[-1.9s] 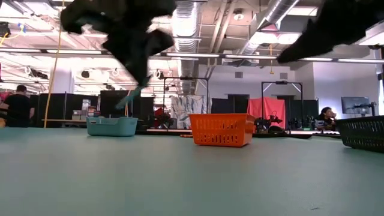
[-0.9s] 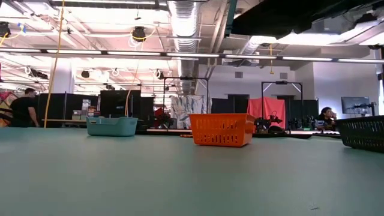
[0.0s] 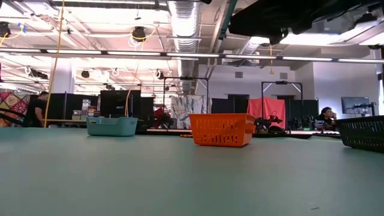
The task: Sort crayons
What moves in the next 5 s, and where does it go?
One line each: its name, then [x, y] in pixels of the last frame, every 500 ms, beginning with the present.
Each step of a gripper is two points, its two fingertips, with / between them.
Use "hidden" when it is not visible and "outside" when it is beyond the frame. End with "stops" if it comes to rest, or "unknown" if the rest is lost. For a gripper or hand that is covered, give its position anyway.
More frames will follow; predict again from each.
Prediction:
light blue crayon: [230, 13] [238, 15] [232, 131] [197, 146] [175, 149] [168, 150] [163, 150] [167, 147] [173, 137] [172, 127] [172, 126]
robot's left gripper: outside outside outside [179, 72]/[177, 71] [164, 120]/[147, 126] [169, 156]/[150, 162] [160, 168]/[150, 171] [161, 165]/[146, 169] [160, 156]/[148, 161] [166, 142]/[163, 144] [167, 138]/[166, 138]
robot's right gripper: [231, 24]/[229, 31] [229, 25]/[228, 30] [231, 37]/[231, 37] [253, 70]/[249, 74] [179, 134]/[184, 128] [184, 156]/[189, 150] [185, 165]/[185, 165] [191, 150]/[191, 150] [189, 133]/[189, 133] [191, 128]/[191, 128] [195, 138]/[197, 135]

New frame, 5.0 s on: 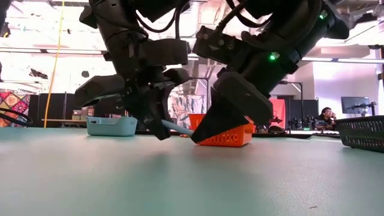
light blue crayon: [172, 126] [162, 124] [145, 94] [120, 106] hidden hidden hidden hidden hidden hidden hidden
robot's left gripper: [167, 138]/[166, 138] [152, 128]/[152, 128] [138, 98]/[138, 98] [114, 105]/[114, 105] [106, 110]/[104, 115] [113, 96]/[113, 100] [92, 98]/[84, 93] [27, 107]/outside outside outside outside
robot's right gripper: [195, 138]/[197, 135] [219, 148]/[221, 137] [262, 126]/[262, 117] [278, 124]/[278, 115] [277, 123]/[278, 115] [277, 123]/[278, 115] [278, 122]/[278, 114] [270, 107]/[267, 100] [265, 96]/[261, 92] [263, 91]/[259, 89] [269, 96]/[263, 94]

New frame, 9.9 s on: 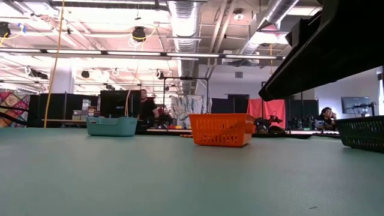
teal crayon: hidden hidden hidden hidden hidden hidden [25, 128] [97, 96] [112, 99] hidden hidden
robot's left gripper: outside outside outside outside outside outside [25, 129]/[25, 129] [104, 95]/[104, 95] [116, 99]/[116, 99] [123, 102]/[123, 103] [122, 102]/[120, 105]
robot's right gripper: [271, 95]/[263, 96] [272, 95]/[263, 96] [272, 95]/[263, 96] [272, 95]/[263, 96] [275, 95]/[266, 95] [283, 95]/[271, 96] [288, 100]/[274, 99] [290, 103]/[276, 102] [282, 105]/[270, 103] [281, 106]/[271, 104] [272, 106]/[264, 105]

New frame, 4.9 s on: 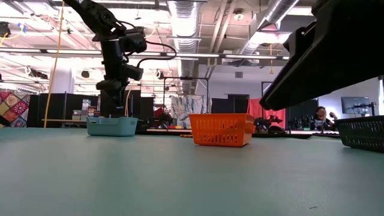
robot's left gripper: [123, 103]/[120, 105] [105, 106]/[102, 107] [18, 98]/outside outside outside outside outside outside outside [74, 75]/[73, 75] [129, 72]/[129, 72]
robot's right gripper: [272, 106]/[264, 105] [272, 103]/[263, 102] [280, 93]/[268, 94] [272, 93]/[262, 94] [262, 95]/[254, 97] [263, 96]/[255, 97] [263, 96]/[255, 97] [264, 96]/[255, 97] [263, 96]/[255, 97] [270, 101]/[259, 102] [277, 113]/[265, 111]

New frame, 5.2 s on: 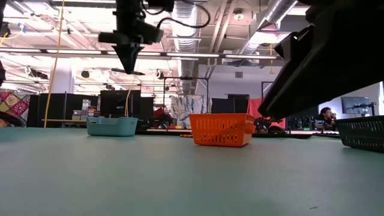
dark crayon: [128, 72] [128, 84] [107, 114] hidden hidden hidden hidden hidden hidden hidden hidden
robot's left gripper: [131, 73]/[131, 73] [130, 84]/[130, 84] [108, 112]/[108, 112] [114, 114]/[111, 116] [85, 103]/[79, 103] [46, 66]/[35, 60] outside outside outside outside outside
robot's right gripper: [273, 115]/[262, 112] [269, 115]/[261, 114] [272, 115]/[265, 116] [266, 113]/[261, 115] [266, 113]/[261, 114] [270, 113]/[263, 114] [265, 113]/[260, 114] [262, 108]/[257, 111] [260, 106]/[255, 109] stops

